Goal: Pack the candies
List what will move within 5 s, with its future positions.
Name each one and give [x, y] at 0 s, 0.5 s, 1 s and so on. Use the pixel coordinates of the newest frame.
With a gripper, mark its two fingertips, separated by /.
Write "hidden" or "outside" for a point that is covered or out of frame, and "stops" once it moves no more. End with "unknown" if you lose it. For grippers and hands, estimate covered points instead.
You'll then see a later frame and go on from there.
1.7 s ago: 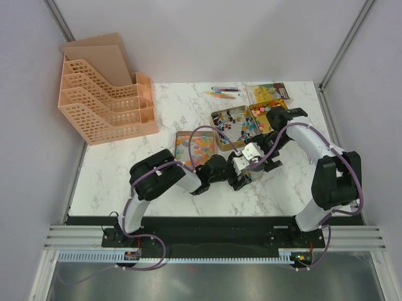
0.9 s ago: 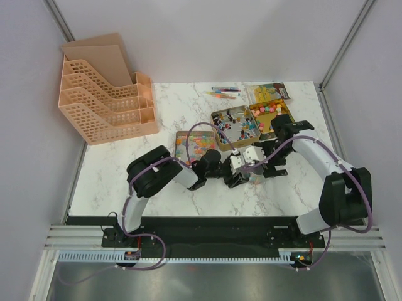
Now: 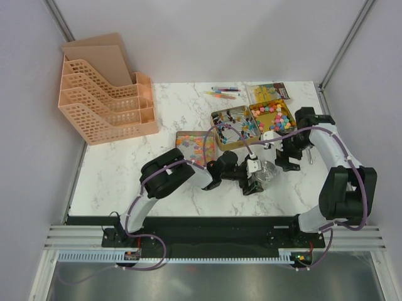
robot's right gripper: [283, 170]/[281, 151] [286, 168]/[281, 148] [269, 167]/[259, 148] [271, 174]/[261, 156] [275, 181]/[265, 162] [283, 190]/[276, 169] [284, 173]/[281, 151] [270, 175]/[262, 154] [270, 184]/[261, 165] stops

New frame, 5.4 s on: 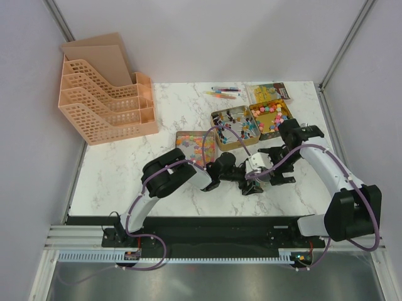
robot's right gripper: [277, 185]/[269, 164] [285, 187]/[280, 166] [277, 177]/[267, 158] [273, 178]/[261, 160] [272, 178]/[258, 160] [269, 181]/[256, 163] [267, 182]/[257, 164] [264, 183]/[261, 165] [261, 181]/[262, 164] [267, 182]/[266, 164] [280, 171]/[276, 152]

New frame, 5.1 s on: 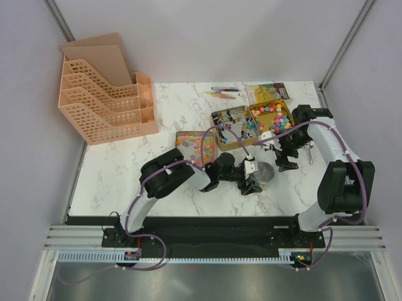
robot's right gripper: [278, 171]/[272, 151] [267, 178]/[256, 159] [271, 182]/[260, 164] [281, 185]/[272, 166] [274, 174]/[264, 155] [270, 178]/[257, 160] [268, 178]/[257, 161] [267, 179]/[259, 162] [265, 180]/[262, 162] [267, 181]/[264, 162] [282, 187]/[278, 169]

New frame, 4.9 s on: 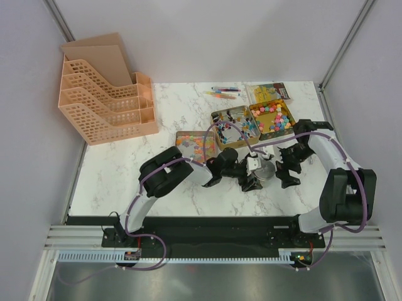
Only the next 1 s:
robot's left gripper: [258, 170]/[260, 187] [249, 171]/[251, 190] [227, 144]/[237, 164]
robot's right gripper: [281, 187]/[278, 168] [287, 185]/[285, 169] [295, 148]/[308, 137]

